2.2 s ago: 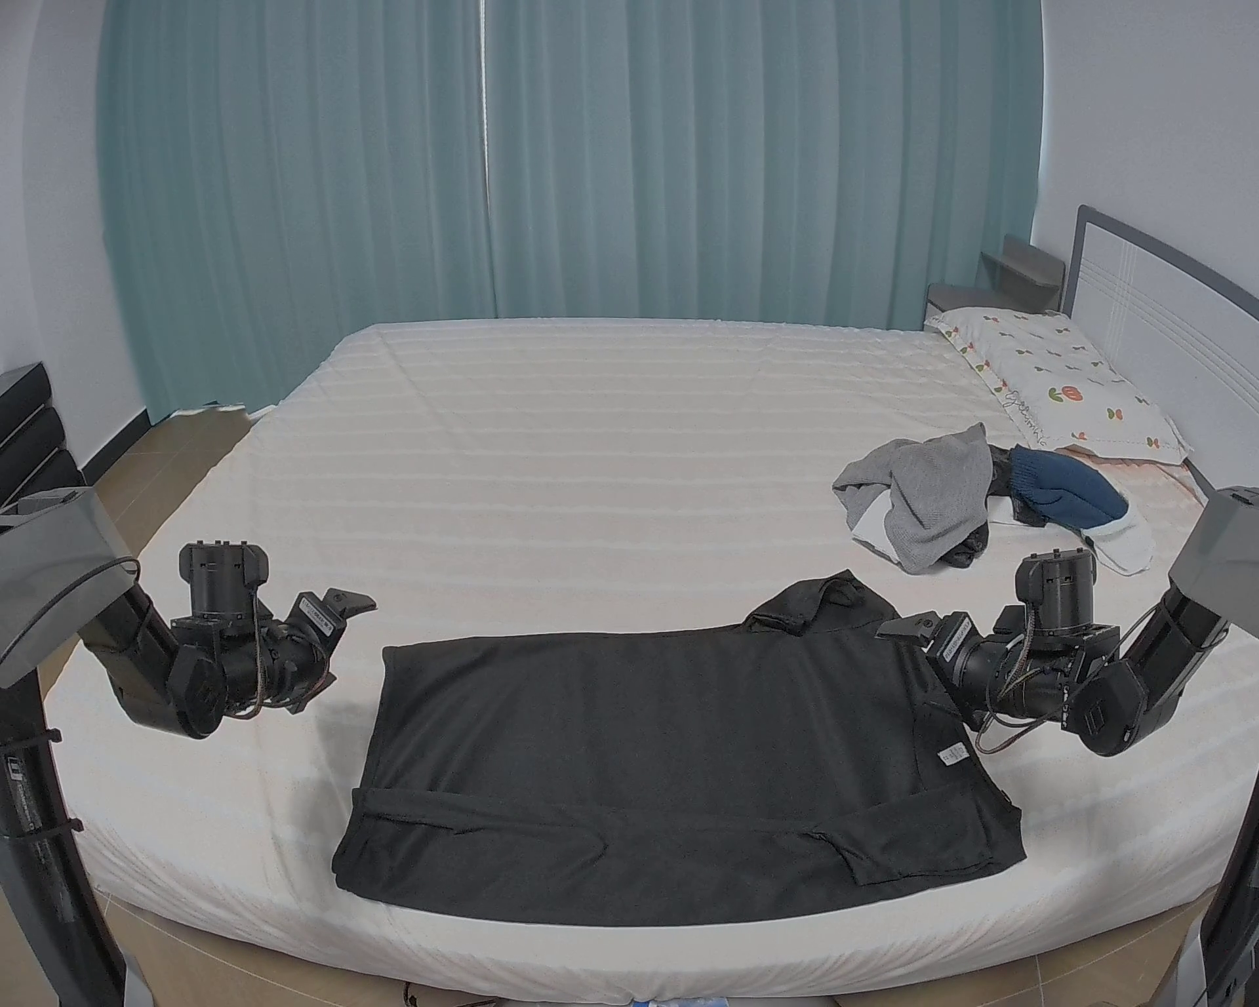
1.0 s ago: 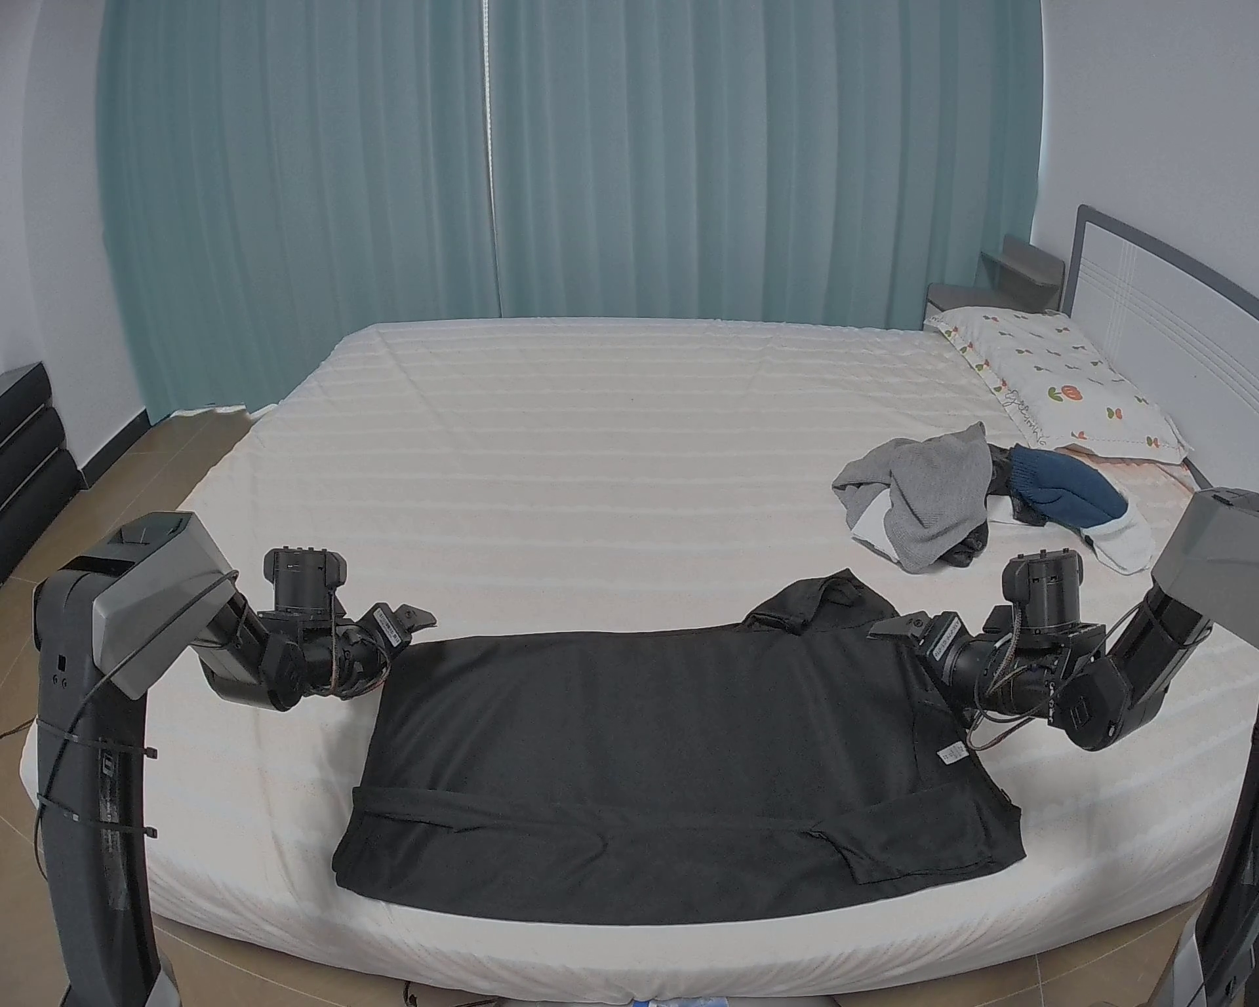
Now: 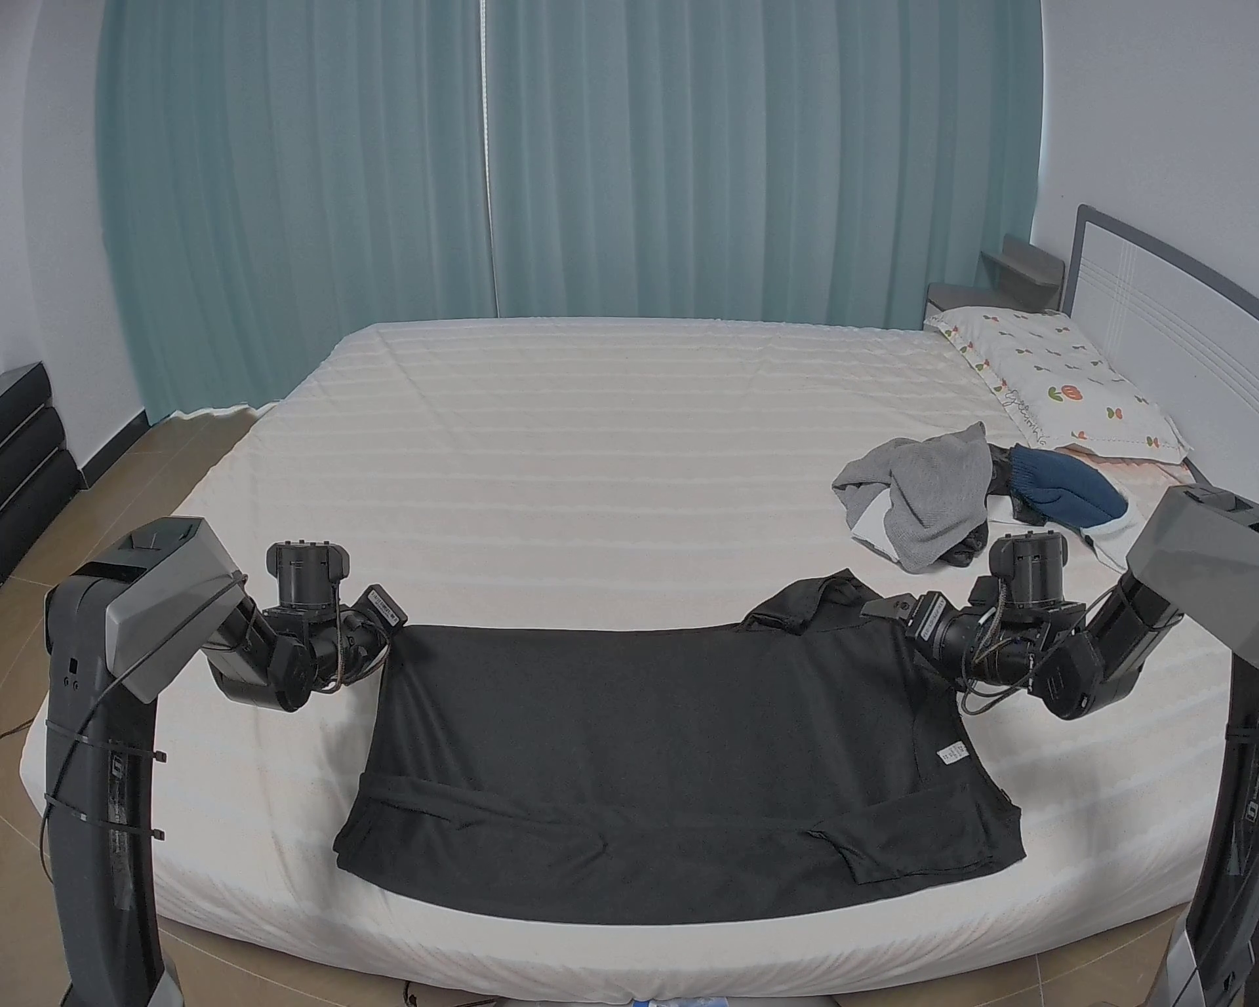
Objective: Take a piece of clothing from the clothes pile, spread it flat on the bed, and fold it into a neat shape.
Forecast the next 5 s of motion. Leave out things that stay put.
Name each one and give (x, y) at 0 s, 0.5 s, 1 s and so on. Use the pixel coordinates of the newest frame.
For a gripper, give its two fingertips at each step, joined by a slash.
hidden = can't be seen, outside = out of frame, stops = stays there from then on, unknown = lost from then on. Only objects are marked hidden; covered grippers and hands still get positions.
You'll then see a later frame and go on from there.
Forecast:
robot's left gripper: (394, 626)/(397, 623) (394, 631)/(397, 628) (394, 634)/(397, 631) (394, 634)/(397, 630) (394, 632)/(397, 629) (391, 630)/(393, 627) (383, 627)/(386, 624) (379, 611)/(382, 607) (372, 610)/(375, 607) (367, 612)/(370, 609) (363, 621)/(366, 618)
robot's right gripper: (870, 598)/(919, 644) (862, 579)/(914, 605) (847, 574)/(898, 599) (871, 591)/(885, 598) (894, 591)/(896, 593) (907, 579)/(909, 581) (918, 564)/(921, 566) (934, 559)/(937, 561) (936, 575)/(938, 577) (934, 590)/(937, 592) (939, 602)/(941, 604)

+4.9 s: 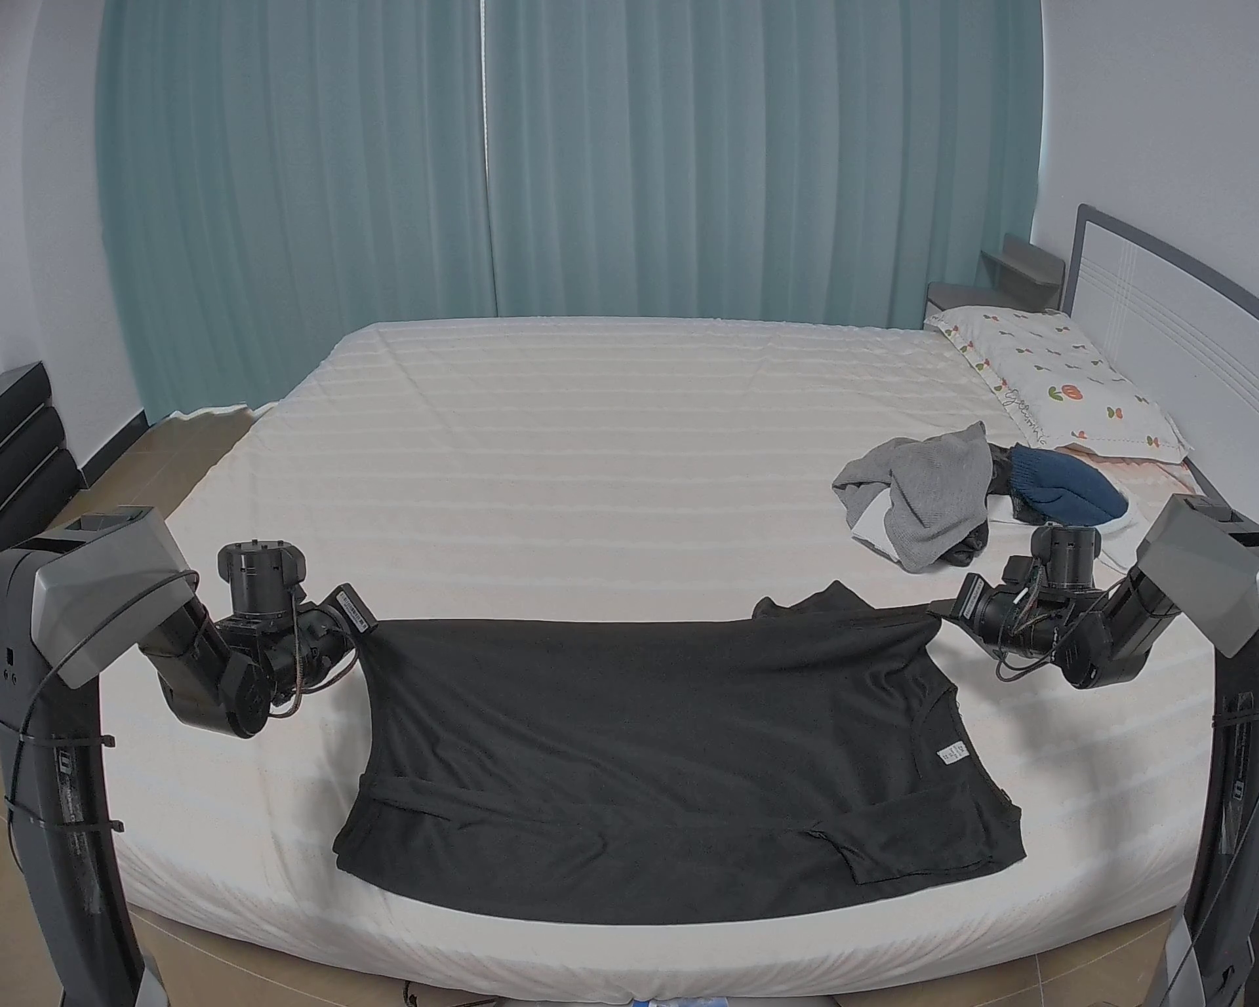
black shirt: (675, 761) (677, 777) (681, 795) (685, 807) stops
robot's left gripper: (364, 619)/(367, 616) (357, 637)/(361, 634) (351, 691)/(355, 688) (351, 737)/(355, 735) (328, 759)/(395, 735) (319, 766)/(377, 712) (341, 782)/(396, 728) (352, 723)/(355, 720) (354, 705)/(357, 701) (353, 702)/(356, 699) (353, 687)/(356, 683)
robot's right gripper: (937, 600)/(940, 602) (948, 621)/(950, 623) (973, 707)/(976, 708) (972, 749)/(975, 750) (950, 729)/(995, 753) (939, 676)/(980, 735) (926, 686)/(967, 749) (912, 695)/(956, 763) (902, 719)/(946, 788) (911, 728)/(936, 767) (929, 714)/(931, 718)

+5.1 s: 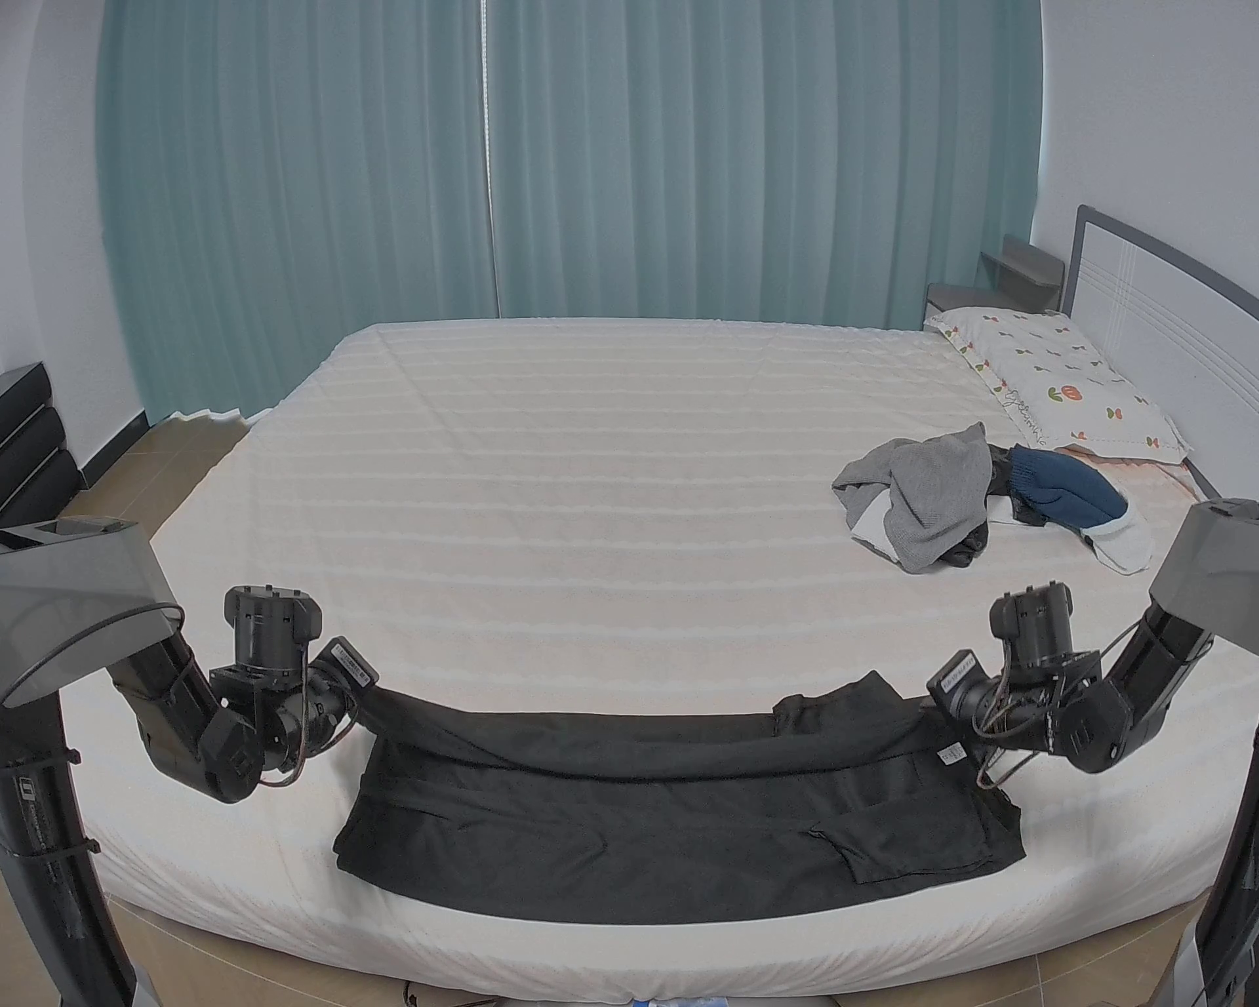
black shirt: (681, 806) (681, 806) (682, 806) (683, 806) (683, 806) (680, 793) (678, 777) stops
robot's left gripper: (350, 671)/(353, 668) (331, 625)/(334, 621) (330, 722)/(334, 721) (342, 763)/(352, 759) (309, 780)/(378, 741) (325, 831)/(385, 781) (328, 817)/(386, 769) (336, 816)/(350, 805) (327, 836)/(331, 834) (294, 848)/(354, 807) (285, 757)/(340, 704)
robot's right gripper: (926, 681)/(929, 685) (929, 597)/(931, 601) (943, 726)/(946, 729) (938, 761)/(946, 768) (924, 713)/(976, 772) (948, 707)/(986, 770) (945, 718)/(983, 781) stops

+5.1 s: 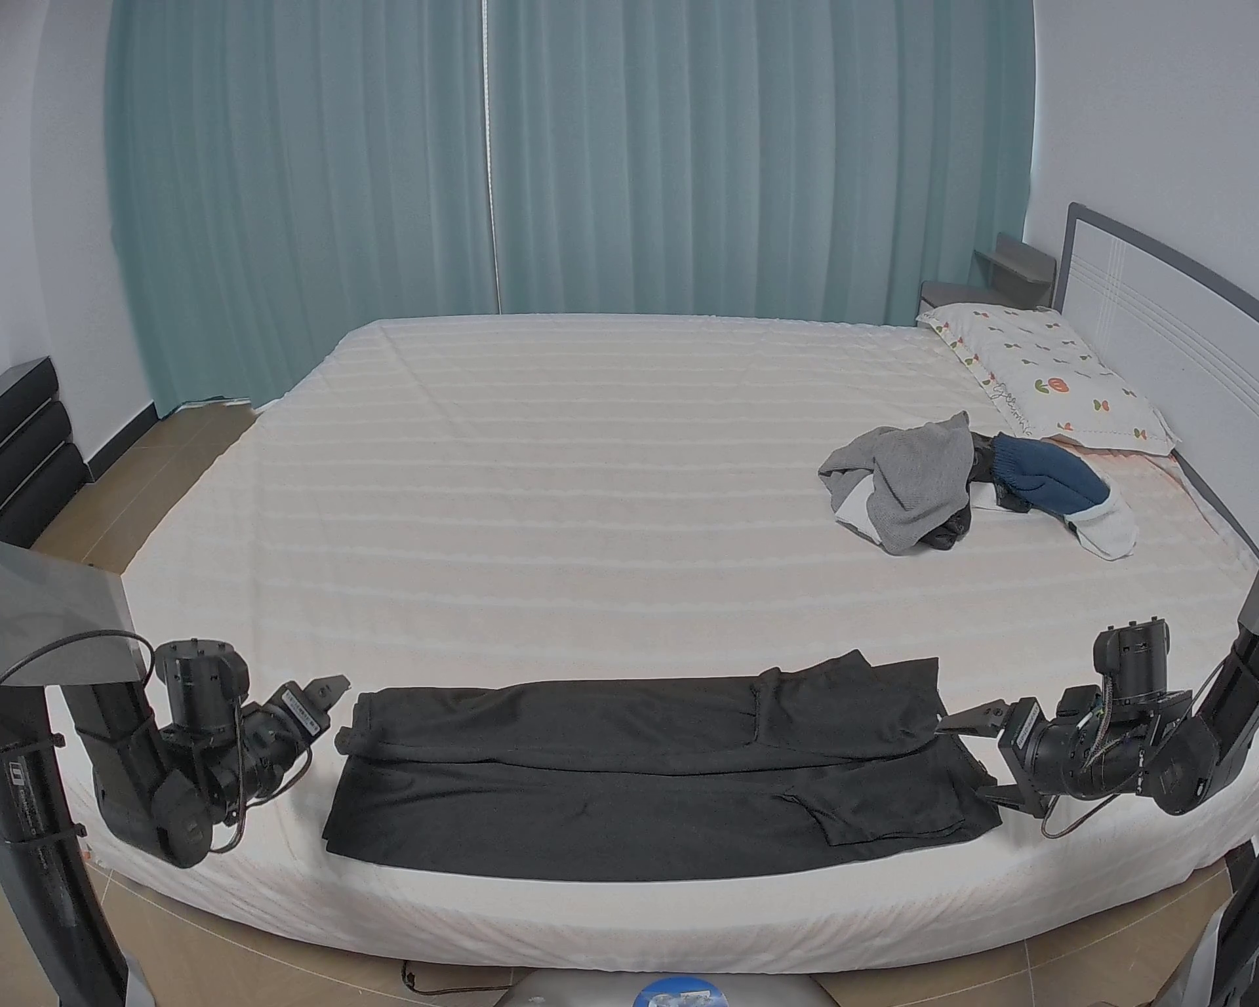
robot's left gripper: (292, 727)/(345, 674) (329, 680)/(376, 627) (352, 700)/(405, 657) (368, 691)/(381, 682) (355, 666)/(358, 664) (350, 673)/(359, 663) (358, 700)/(410, 654) (381, 679)/(385, 676) (359, 671)/(363, 667) (344, 689)/(384, 649) (339, 693)/(388, 644)
robot's right gripper: (942, 719)/(981, 782) (935, 726)/(974, 788) (930, 733)/(970, 794) (930, 732)/(969, 793) (931, 732)/(970, 793) (933, 731)/(972, 793) (931, 734)/(971, 795) (932, 734)/(971, 796) (933, 731)/(972, 793) (949, 699)/(985, 762) (920, 642)/(960, 702)

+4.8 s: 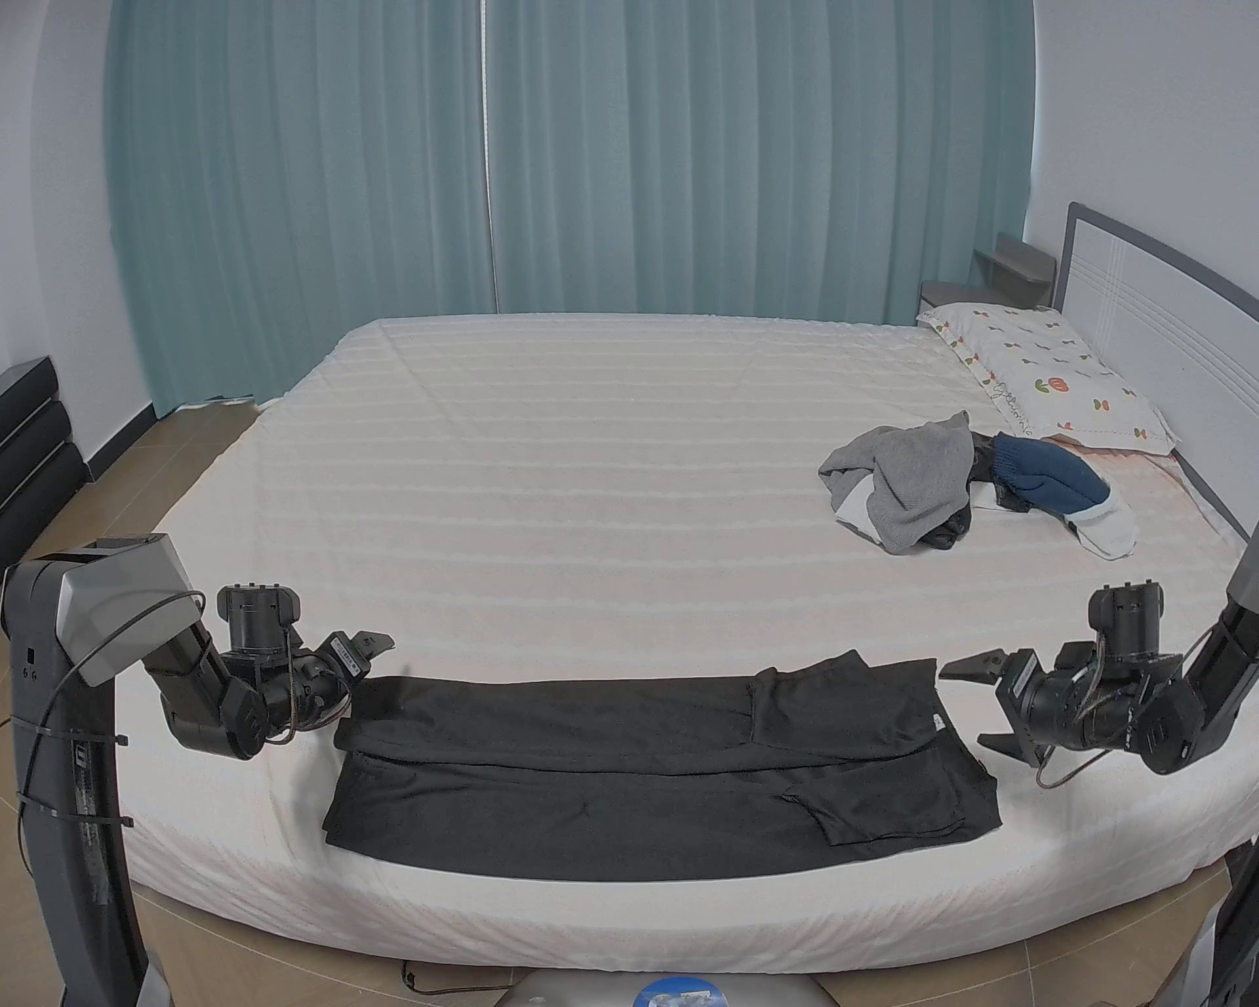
robot's left gripper: (340, 693)/(388, 644) (339, 693)/(387, 644) (339, 693)/(387, 644) (338, 694)/(387, 645) (323, 696)/(369, 643) (347, 746)/(400, 692) (360, 712)/(363, 709) (349, 706)/(352, 703) (347, 739)/(355, 734) (315, 720)/(369, 664) (338, 697)/(388, 644)
robot's right gripper: (942, 658)/(979, 722) (906, 660)/(949, 715) (907, 685)/(931, 715) (932, 707)/(934, 710) (942, 710)/(944, 713) (940, 708)/(942, 711) (941, 702)/(944, 705) (948, 699)/(950, 702) (944, 713)/(953, 723) (932, 647)/(974, 701) (923, 617)/(962, 674)

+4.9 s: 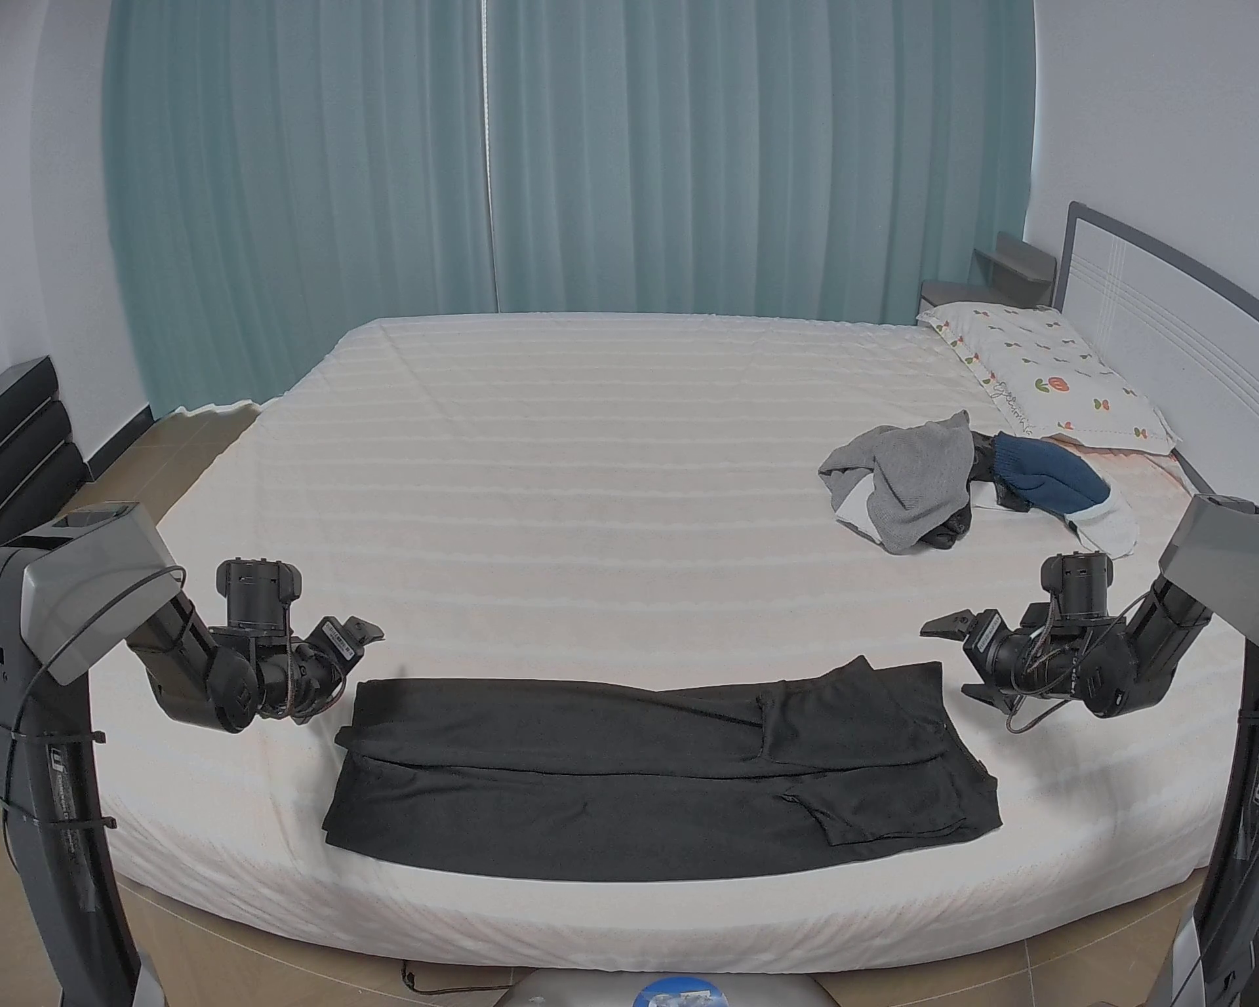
black shirt: (667, 773) (667, 773) (667, 773) (667, 770) (667, 767) (667, 769) (667, 754) (666, 737) stops
robot's left gripper: (334, 695)/(383, 639) (363, 681)/(366, 678) (360, 677)/(363, 674) (352, 673)/(355, 670) (347, 675)/(349, 672) (343, 687)/(356, 670) (327, 712)/(369, 649) (340, 713)/(393, 666) (352, 701)/(406, 661) (370, 709)/(408, 686) (380, 693)/(384, 690)
robot's right gripper: (927, 620)/(965, 677) (919, 618)/(957, 673) (930, 643)/(932, 646) (939, 631)/(941, 634) (946, 632)/(948, 635) (938, 622)/(954, 649) (935, 598)/(965, 660) stops

